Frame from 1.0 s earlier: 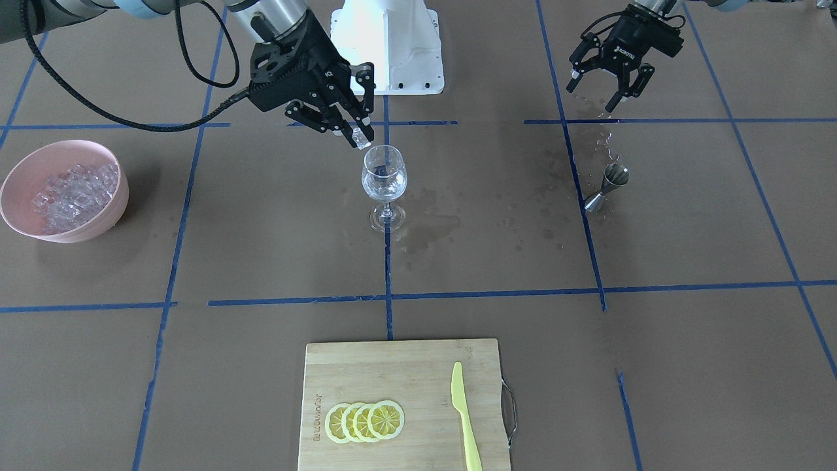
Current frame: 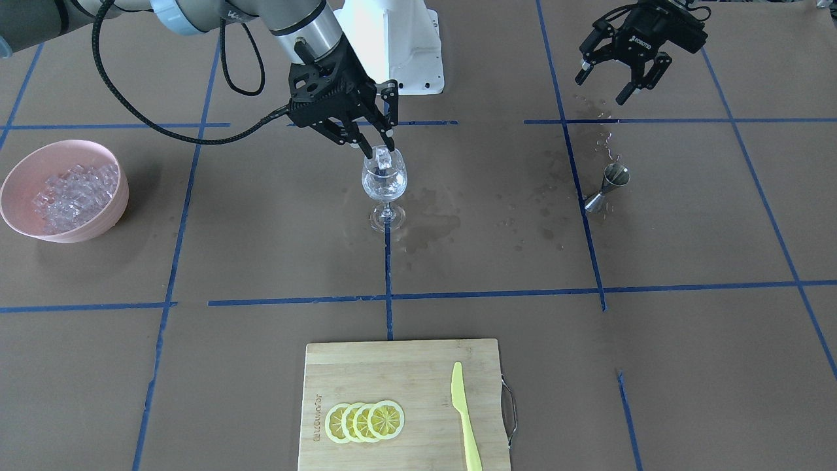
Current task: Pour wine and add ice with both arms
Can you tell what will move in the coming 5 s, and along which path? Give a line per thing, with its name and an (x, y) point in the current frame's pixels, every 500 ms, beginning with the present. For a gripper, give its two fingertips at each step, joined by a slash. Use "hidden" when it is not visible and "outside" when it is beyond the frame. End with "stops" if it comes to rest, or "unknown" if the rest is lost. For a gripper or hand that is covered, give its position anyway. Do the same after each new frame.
clear ice cube: (382, 157) (383, 174) stops
robot's left gripper: (617, 103)/(579, 84) (630, 106)/(590, 89) (681, 130)/(632, 114) (783, 162)/(712, 150) outside/(829, 175) outside outside outside outside outside outside
robot's right gripper: (390, 150)/(375, 155) (400, 139)/(351, 157) (361, 158)/(306, 172) (274, 197)/(215, 211) (159, 232)/(94, 248) (84, 239)/(18, 255) outside outside outside outside outside

